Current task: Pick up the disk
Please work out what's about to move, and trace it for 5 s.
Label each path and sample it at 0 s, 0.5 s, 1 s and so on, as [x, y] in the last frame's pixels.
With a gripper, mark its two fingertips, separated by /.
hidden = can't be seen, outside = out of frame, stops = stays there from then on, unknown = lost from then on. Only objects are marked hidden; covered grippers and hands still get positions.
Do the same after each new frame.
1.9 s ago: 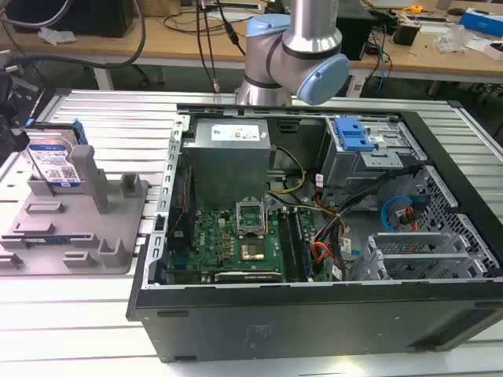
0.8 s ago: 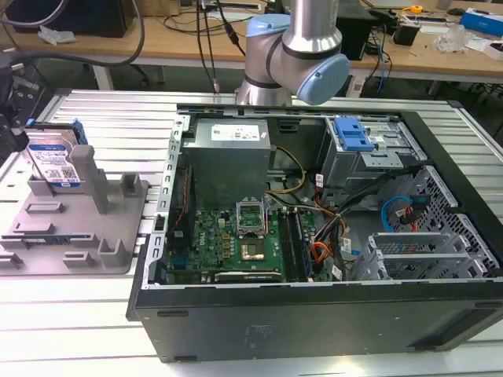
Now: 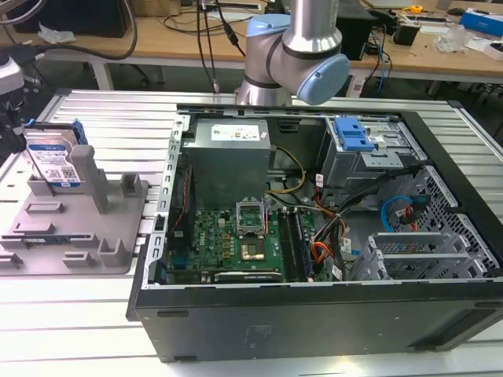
black robot gripper: [20, 152]/[5, 132] [20, 152]/[2, 136] [25, 149]/[0, 142] [35, 144]/[0, 148] [39, 141]/[0, 154] [39, 141]/[1, 158] [39, 140]/[5, 160] [38, 139]/[9, 161] [37, 139]/[12, 162] [37, 139]/[15, 163] [38, 139]/[18, 163]

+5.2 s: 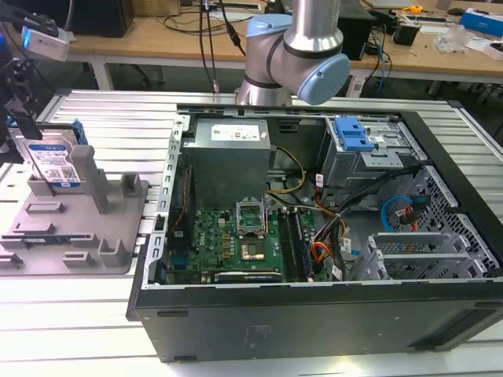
black robot gripper: [39, 139]/[19, 163] [39, 139]/[21, 163] [42, 133]/[25, 156] [46, 124]/[29, 146] [52, 112]/[36, 132] [46, 109]/[30, 128] [39, 107]/[23, 126] [35, 106]/[18, 125] [32, 107]/[15, 125] stops

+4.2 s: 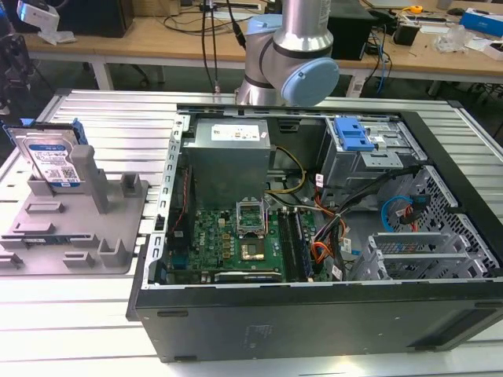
black robot gripper: [31, 107]/[14, 126] [31, 109]/[15, 128] [32, 111]/[16, 130] [32, 113]/[17, 132] [33, 115]/[17, 134] [34, 116]/[18, 136] [34, 118]/[20, 138] [35, 120]/[21, 141] [37, 123]/[23, 143] [38, 125]/[24, 145] [38, 127]/[25, 147]

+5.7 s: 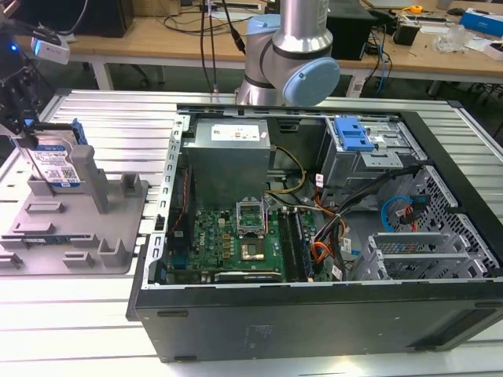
hard disk in blue caddy: [55, 159] [55, 159] [55, 159] [55, 159] [50, 146] [45, 134] [40, 121] [32, 103] [22, 82] [14, 64] [8, 50]
black robot gripper: [36, 134]/[30, 148] [36, 135]/[30, 148] [36, 135]/[30, 148] [36, 135]/[30, 148] [29, 121]/[22, 134] [21, 107]/[15, 120] [14, 93]/[7, 107] [5, 76]/[0, 90] outside outside outside

